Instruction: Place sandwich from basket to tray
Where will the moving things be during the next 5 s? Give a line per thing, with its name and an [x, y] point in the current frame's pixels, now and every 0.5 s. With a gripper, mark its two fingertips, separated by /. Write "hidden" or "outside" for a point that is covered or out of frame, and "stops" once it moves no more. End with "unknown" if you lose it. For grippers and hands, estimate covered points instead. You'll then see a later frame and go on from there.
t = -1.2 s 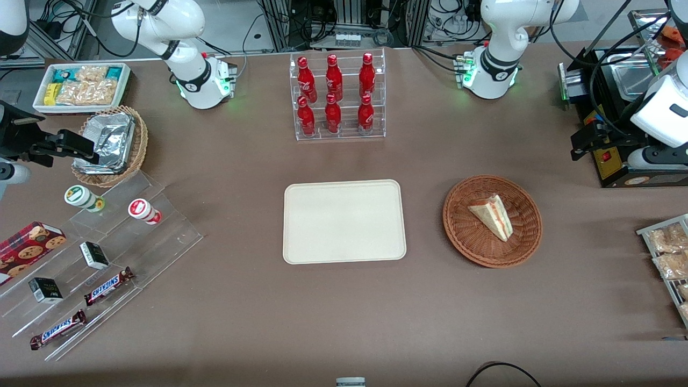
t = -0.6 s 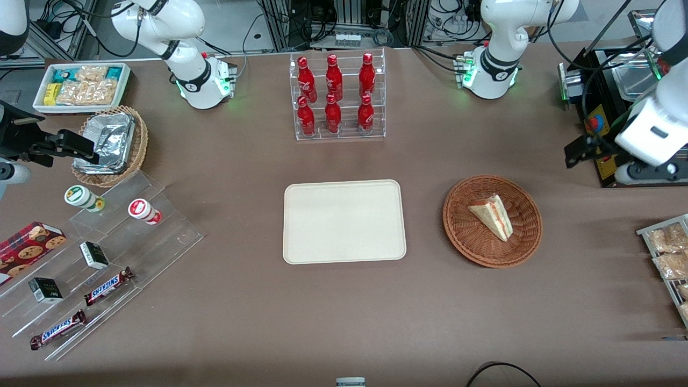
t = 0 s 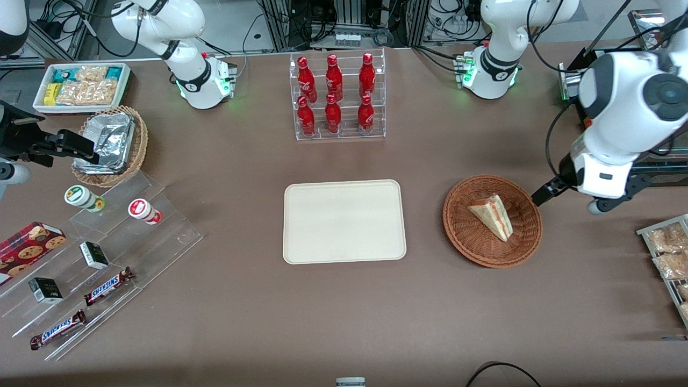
triangular sandwich: [492, 216] [492, 216] [493, 217] [493, 217] [493, 218] [482, 217] [468, 215] [432, 218] [392, 223] [351, 227] [342, 226]
right gripper: [576, 200]/[597, 206] [538, 200]/[557, 205] [522, 205]/[540, 208] [510, 211]/[527, 212] [498, 217]/[513, 216] [482, 216]/[498, 215] [465, 212]/[483, 211] [428, 217]/[446, 216] [386, 224]/[403, 224] [343, 231]/[361, 231] [345, 227]/[363, 228]

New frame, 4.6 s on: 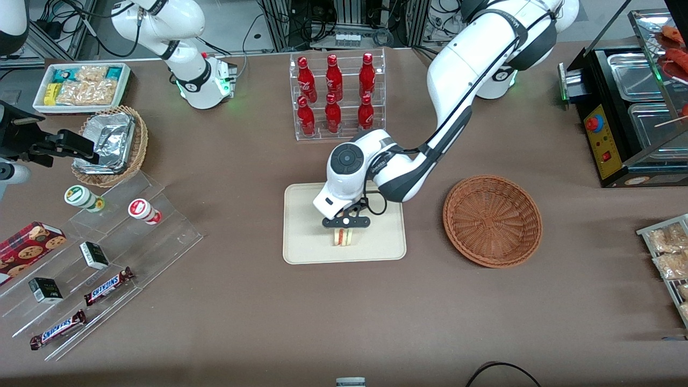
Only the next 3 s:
right gripper: [334, 232]/[351, 232] [348, 226]/[366, 227] [363, 219]/[381, 221] [405, 210]/[425, 214] [522, 191]/[543, 197] [609, 167]/[630, 173] [643, 163]/[664, 168]

